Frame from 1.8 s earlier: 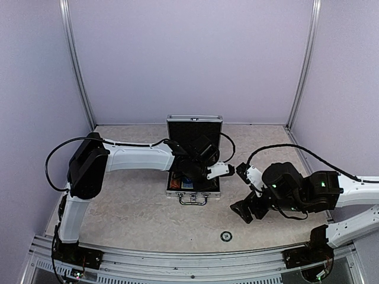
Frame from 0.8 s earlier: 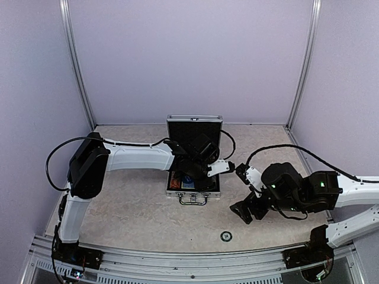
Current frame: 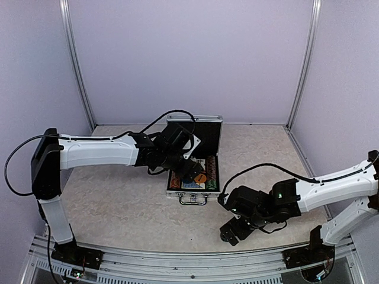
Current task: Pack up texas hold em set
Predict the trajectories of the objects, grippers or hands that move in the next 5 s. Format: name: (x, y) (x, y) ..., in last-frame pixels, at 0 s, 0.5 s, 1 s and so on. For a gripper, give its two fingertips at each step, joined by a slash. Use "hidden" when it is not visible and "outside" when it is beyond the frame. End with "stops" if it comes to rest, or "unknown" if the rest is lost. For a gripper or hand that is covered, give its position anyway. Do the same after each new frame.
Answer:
green poker chip: (226, 237) hidden hidden hidden hidden (197, 254) (166, 256) (150, 257) (150, 257) hidden hidden
robot's left gripper: (181, 158)/(199, 173) (165, 164)/(188, 171) (164, 164)/(187, 170) (165, 165)/(188, 171) (166, 179)/(188, 183) (173, 193)/(195, 197) (176, 201)/(197, 205) (150, 174)/(172, 173) (129, 175)/(151, 172) (127, 175)/(149, 172) (125, 173)/(147, 170)
robot's right gripper: (222, 236)/(242, 220) (217, 244)/(233, 229) (213, 244)/(229, 231) (218, 243)/(230, 234) (220, 241)/(227, 235) (219, 239)/(226, 233) (214, 240)/(223, 231) (166, 244)/(173, 222) (149, 252)/(152, 229) (147, 266)/(149, 244) (148, 264)/(149, 247)

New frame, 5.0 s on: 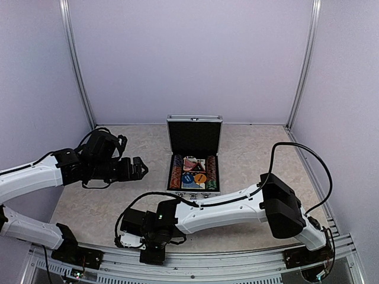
robot's left gripper: (125, 173)/(147, 170) (125, 173)/(147, 170) (125, 174)/(146, 170) (124, 174)/(146, 171) (124, 174)/(145, 171) (124, 177)/(145, 173) (126, 180)/(146, 177) (137, 194)/(156, 191) (156, 195)/(168, 192) (175, 201)/(182, 199) (184, 200)/(187, 199)
robot's right gripper: (148, 264)/(149, 247) (148, 265)/(149, 249) (148, 265)/(149, 252) (149, 264)/(150, 254) (151, 266)/(151, 255) (150, 264)/(151, 254) (157, 257)/(158, 247) (172, 237)/(174, 226) (181, 215)/(185, 204) (183, 209)/(187, 198) (184, 208)/(189, 198)

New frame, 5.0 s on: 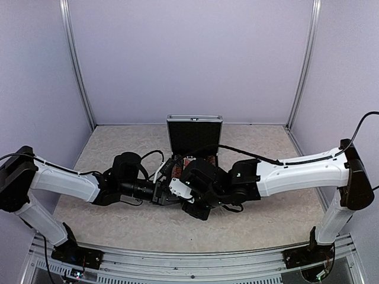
robot's left gripper: (184, 200)/(187, 199) (187, 200)/(187, 200) (195, 178)/(195, 178) (208, 160)/(208, 161) (212, 179)/(212, 179) (213, 184)/(213, 184) (213, 187)/(213, 187) (212, 184)/(211, 191) (211, 176)/(212, 187) (211, 175)/(212, 186) (210, 167)/(213, 177)
robot's right gripper: (184, 208)/(189, 198) (186, 206)/(191, 195) (193, 204)/(209, 178) (222, 188)/(243, 168) (229, 187)/(251, 171) (226, 191)/(249, 174) stops

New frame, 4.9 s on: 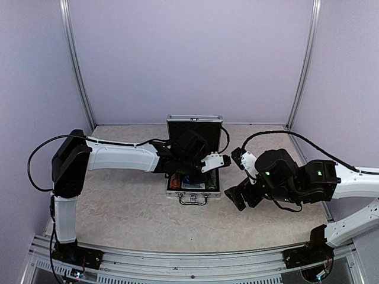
aluminum poker case: (194, 157) (194, 157) (194, 157) (194, 157) (194, 157) (194, 157) (194, 157) (194, 160) (194, 169) (193, 171) (193, 174)
robot's left gripper: (211, 168)/(213, 179) (213, 175)/(214, 185) (213, 179)/(214, 189) (201, 157)/(210, 173) (139, 97)/(158, 96) (163, 100)/(175, 98) (176, 106)/(183, 106) (179, 115)/(184, 117) (176, 121)/(183, 122) (175, 123)/(184, 125) (182, 153)/(194, 156)
robot's right gripper: (226, 192)/(248, 174) (225, 193)/(247, 175) (225, 193)/(247, 175) (227, 182)/(250, 168) (226, 134)/(246, 134) (221, 165)/(221, 166) (215, 177)/(215, 178) (218, 180)/(218, 180) (219, 184)/(219, 184) (222, 186)/(222, 186) (227, 172)/(228, 173)

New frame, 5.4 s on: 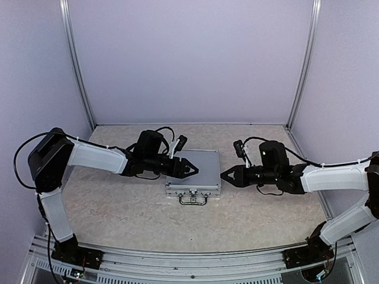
robot's left gripper: (190, 170)/(198, 171) (194, 178)/(200, 179) (194, 178)/(200, 178) (193, 177)/(198, 177) (193, 177)/(198, 177) (191, 177)/(196, 177) stops
robot's right gripper: (221, 176)/(223, 176) (197, 194)/(200, 193) (193, 201)/(198, 200) (188, 200)/(195, 199) (189, 199)/(197, 198) (187, 200)/(195, 198) (186, 200)/(195, 199) (185, 200)/(194, 199) (185, 200)/(194, 200) (184, 202)/(194, 201) (183, 196)/(193, 195)

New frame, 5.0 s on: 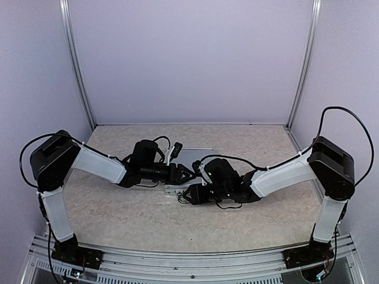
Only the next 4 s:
robot's left gripper: (189, 177)/(195, 177) (181, 169)/(190, 167) (180, 166)/(189, 163) (184, 173)/(190, 171) (187, 172)/(192, 170) (187, 173)/(192, 172) (187, 174)/(192, 172) (187, 173)/(192, 171) (162, 148)/(177, 145)
robot's right gripper: (183, 196)/(193, 195) (183, 194)/(192, 191) (184, 188)/(184, 188) (191, 195)/(191, 195) (191, 202)/(191, 202) (191, 200)/(191, 200) (191, 197)/(191, 197) (193, 193)/(193, 193) (211, 177)/(233, 161)

